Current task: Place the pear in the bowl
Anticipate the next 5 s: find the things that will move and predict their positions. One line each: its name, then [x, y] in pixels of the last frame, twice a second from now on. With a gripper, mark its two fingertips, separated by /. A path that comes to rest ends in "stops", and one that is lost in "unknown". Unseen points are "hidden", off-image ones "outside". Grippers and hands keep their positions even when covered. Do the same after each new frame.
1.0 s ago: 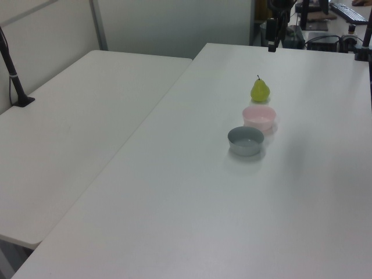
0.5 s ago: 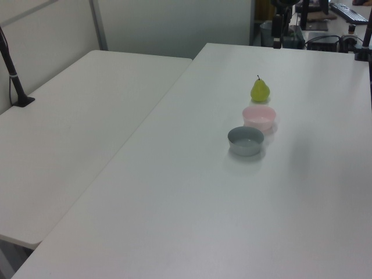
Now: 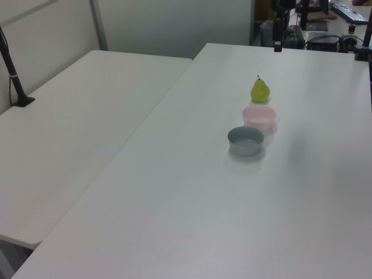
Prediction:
green pear: [260, 91] [260, 91] [260, 91] [260, 91] [260, 91] [260, 91] [260, 88] [263, 69] [264, 59] [262, 65] [263, 80]
gripper: [283, 39]/[278, 51] [273, 45]/[268, 56] [267, 57]/[261, 69] [267, 72]/[262, 84] [266, 80]/[261, 92] [264, 86]/[259, 96] [263, 85]/[259, 96] [267, 64]/[262, 74] [270, 50]/[265, 60] [265, 58]/[261, 68] [268, 72]/[266, 82]

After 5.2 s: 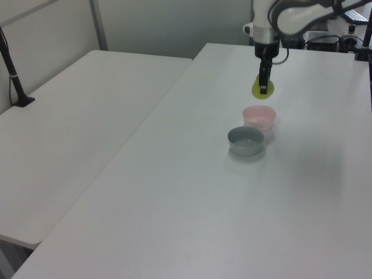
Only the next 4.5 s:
green pear: [263, 87] [258, 102] [257, 110] [257, 113] stops
gripper: [266, 82]/[263, 93] [261, 95]/[259, 107] [259, 106]/[257, 117] [260, 108]/[257, 119] [260, 108]/[257, 120] [259, 104]/[255, 118] [257, 95]/[252, 109] [261, 73]/[256, 87] [278, 49]/[273, 62] [282, 42]/[276, 55]

